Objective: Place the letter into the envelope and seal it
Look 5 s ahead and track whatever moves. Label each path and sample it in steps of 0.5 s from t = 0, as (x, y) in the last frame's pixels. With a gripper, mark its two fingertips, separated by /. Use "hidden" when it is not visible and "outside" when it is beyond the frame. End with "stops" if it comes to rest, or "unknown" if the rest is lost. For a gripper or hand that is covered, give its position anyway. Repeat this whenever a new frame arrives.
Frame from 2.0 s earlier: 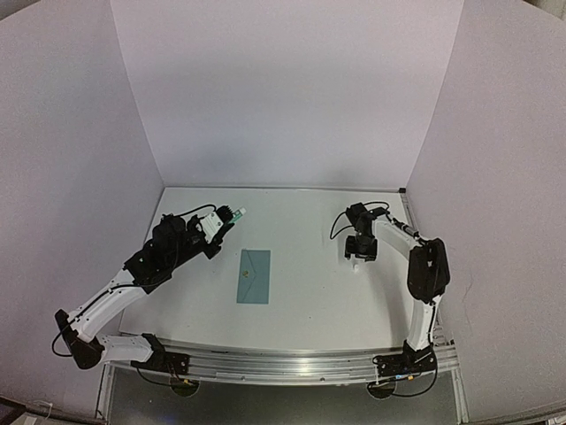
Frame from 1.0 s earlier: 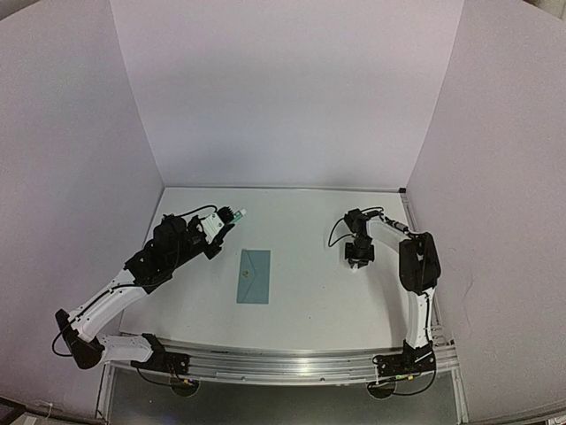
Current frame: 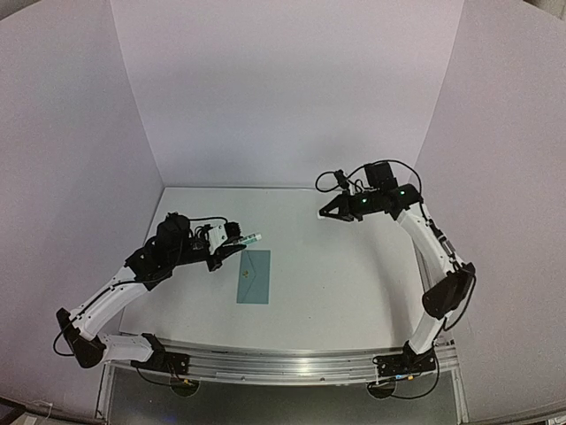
green and white glue stick: (249, 239) (258, 243) (261, 243) (260, 242) (260, 241) (261, 241) (261, 242) (259, 242) (258, 243) (256, 240) (254, 236)
small white glue cap: (320, 215) (290, 231) (280, 239) (278, 238) (276, 238) (276, 238) (275, 238) (274, 239) (271, 240) (267, 236) (263, 231)
left gripper: (247, 246)/(243, 238) (256, 250)/(254, 240) (259, 250)/(257, 239) (258, 249)/(257, 238) (259, 248)/(256, 238) (260, 248)/(257, 237) (260, 249)/(257, 237) (258, 249)/(256, 238) (256, 249)/(255, 239) (255, 246)/(253, 236) (254, 243)/(250, 234)
right gripper: (320, 214)/(320, 211) (291, 232)/(291, 227) (282, 239)/(281, 234) (279, 238)/(279, 234) (278, 238)/(278, 233) (279, 238)/(278, 233) (279, 239)/(278, 234) (277, 239)/(276, 234) (274, 240)/(273, 235) (268, 236)/(268, 231) (263, 231)/(263, 227)

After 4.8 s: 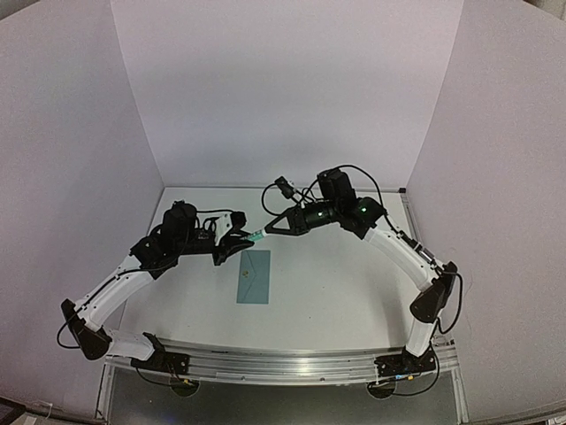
green and white glue stick: (255, 236) (253, 236) (257, 236) (258, 234) (265, 235) (292, 244) (312, 247) (318, 251) stops
small white glue cap: (264, 232) (261, 231) (267, 233) (268, 232) (274, 233) (297, 239) (313, 243) (318, 246) stops
left gripper: (255, 243)/(251, 234) (253, 243)/(249, 234) (258, 243)/(253, 234) (260, 250)/(255, 232) (263, 258)/(255, 230) (258, 256)/(247, 229) (257, 257)/(246, 231) (256, 257)/(245, 230) (256, 257)/(245, 230) (256, 257)/(245, 230) (247, 251)/(236, 230)
right gripper: (265, 232)/(264, 228) (261, 230)/(260, 226) (249, 239)/(248, 235) (250, 237)/(248, 233) (257, 238)/(256, 234) (288, 247)/(287, 243) (307, 250)/(314, 250) (314, 255)/(322, 254) (312, 257)/(323, 255) (307, 256)/(324, 253) (313, 240)/(329, 236)

